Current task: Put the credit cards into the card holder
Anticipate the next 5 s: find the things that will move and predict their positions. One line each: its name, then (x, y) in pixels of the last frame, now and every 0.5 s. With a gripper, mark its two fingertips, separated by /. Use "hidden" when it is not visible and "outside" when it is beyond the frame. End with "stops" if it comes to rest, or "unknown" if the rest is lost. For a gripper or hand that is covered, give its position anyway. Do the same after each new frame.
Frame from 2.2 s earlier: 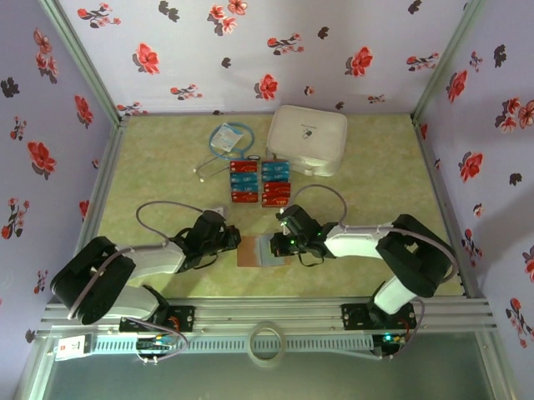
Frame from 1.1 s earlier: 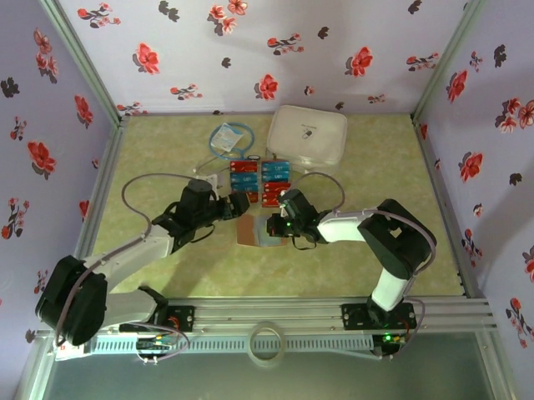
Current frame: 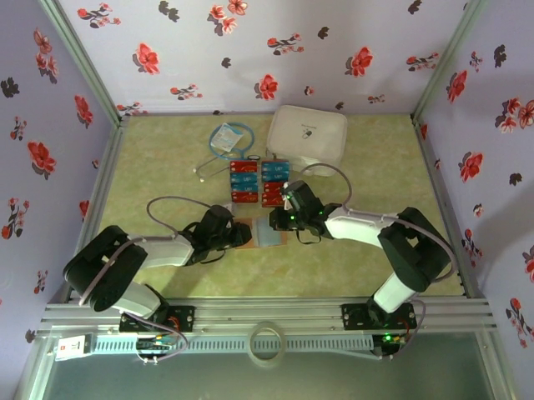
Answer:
robot's left gripper: (246, 233)/(250, 232) (246, 234)/(250, 233) (245, 231)/(257, 230) (248, 231)/(261, 230) (249, 231)/(260, 233) (251, 231)/(261, 232) (250, 231)/(261, 232) (238, 226)/(257, 229) (218, 220)/(240, 221) (212, 223)/(235, 223) (212, 221)/(236, 221)
robot's right gripper: (272, 220)/(273, 220) (274, 221)/(274, 221) (272, 224)/(272, 224) (269, 223)/(270, 224) (269, 224)/(270, 224) (267, 216)/(279, 217) (265, 221)/(275, 223) (256, 219)/(266, 221) (239, 212)/(250, 214) (234, 221)/(246, 222) (236, 222)/(247, 223)

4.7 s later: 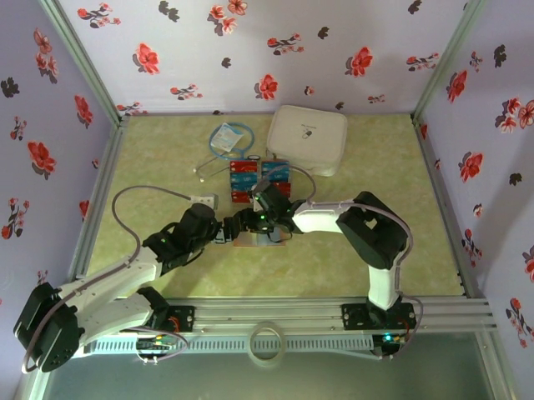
robot's left gripper: (212, 221)/(235, 220) (211, 223)/(239, 223) (214, 223)/(242, 224) (214, 228)/(242, 230) (213, 231)/(241, 233) (214, 223)/(243, 224) (208, 216)/(237, 216) (204, 212)/(233, 210) (196, 214)/(225, 210) stops
robot's right gripper: (234, 225)/(246, 226) (250, 210)/(262, 212) (283, 222)/(297, 222) (295, 230)/(296, 230) (292, 232)/(304, 232) (286, 205)/(303, 202) (290, 191)/(310, 186) (283, 187)/(298, 180) (285, 197)/(295, 188) (274, 200)/(281, 191) (274, 202)/(280, 194)

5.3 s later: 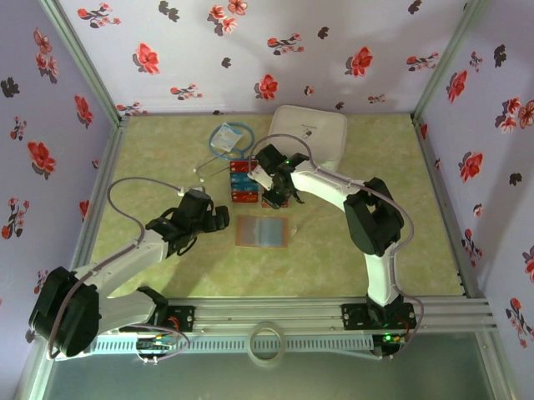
red VIP credit card: (275, 201) (275, 201) (275, 201) (275, 200) (274, 197) (275, 194) (279, 193) (282, 214) (276, 216) (271, 218) (268, 221)
robot's left gripper: (192, 217)/(221, 212) (193, 217)/(222, 212) (193, 217)/(222, 212) (193, 217)/(222, 212) (193, 218)/(222, 213) (195, 219)/(223, 214) (203, 218)/(231, 217) (215, 219)/(244, 224) (214, 221)/(243, 228) (212, 229)/(240, 234) (211, 232)/(239, 235)
robot's right gripper: (273, 202)/(279, 194) (271, 196)/(277, 187) (272, 199)/(278, 192) (275, 195)/(275, 195) (271, 198)/(271, 198) (270, 192)/(271, 192) (278, 189)/(278, 189) (289, 214)/(289, 214) (283, 214)/(283, 214) (278, 217)/(278, 217) (272, 221)/(272, 221)

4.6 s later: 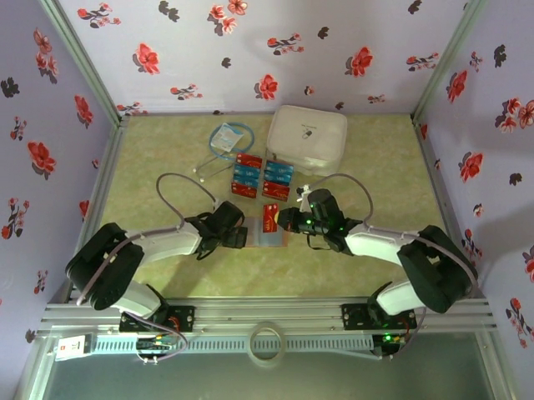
red VIP credit card: (270, 218) (267, 222) (266, 224) (265, 225) (263, 226) (262, 227) (263, 230) stops
robot's left gripper: (211, 230)/(239, 234) (211, 232)/(239, 235) (211, 232)/(239, 235) (211, 233)/(239, 235) (211, 233)/(239, 235) (211, 233)/(239, 235) (211, 233)/(239, 235) (211, 233)/(239, 235) (211, 232)/(239, 235) (210, 233)/(239, 235) (198, 227)/(228, 226)
robot's right gripper: (277, 217)/(277, 217) (272, 221)/(272, 221) (272, 223)/(272, 223) (270, 224)/(270, 224) (270, 226)/(270, 226) (269, 228)/(269, 228) (270, 231)/(270, 231) (271, 233)/(271, 233) (268, 232)/(268, 232) (263, 230)/(269, 232) (268, 225)/(274, 225)

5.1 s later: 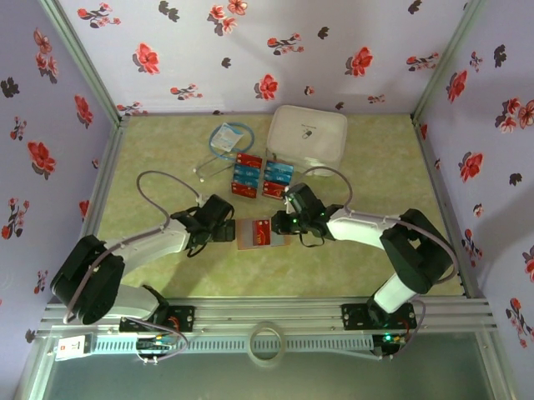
red VIP credit card: (261, 233) (261, 233) (259, 233) (255, 234) (254, 234) (254, 234) (252, 234) stops
robot's right gripper: (273, 225)/(276, 225) (274, 227)/(275, 227) (267, 227)/(268, 227) (260, 228)/(261, 228) (258, 226)/(259, 226) (263, 230)/(264, 230) (262, 233)/(263, 233) (258, 233)/(259, 233) (264, 234)/(264, 234) (262, 230)/(263, 230) (257, 231)/(258, 231)

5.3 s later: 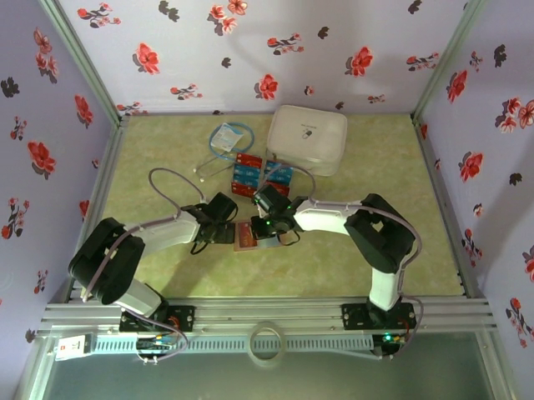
robot's left gripper: (197, 232)/(226, 233) (197, 232)/(226, 233) (197, 232)/(226, 233) (192, 225)/(222, 223) (215, 226)/(244, 225) (224, 228)/(253, 228) (230, 229)/(258, 229) (229, 235)/(258, 237) stops
robot's right gripper: (255, 233)/(256, 233) (251, 234)/(251, 234) (249, 230)/(253, 229) (272, 212)/(276, 212) (271, 219)/(272, 219) (269, 221)/(269, 221) (264, 225)/(264, 225) (265, 225)/(265, 225) (262, 220)/(270, 220) (265, 226)/(273, 226) (263, 226)/(271, 226)

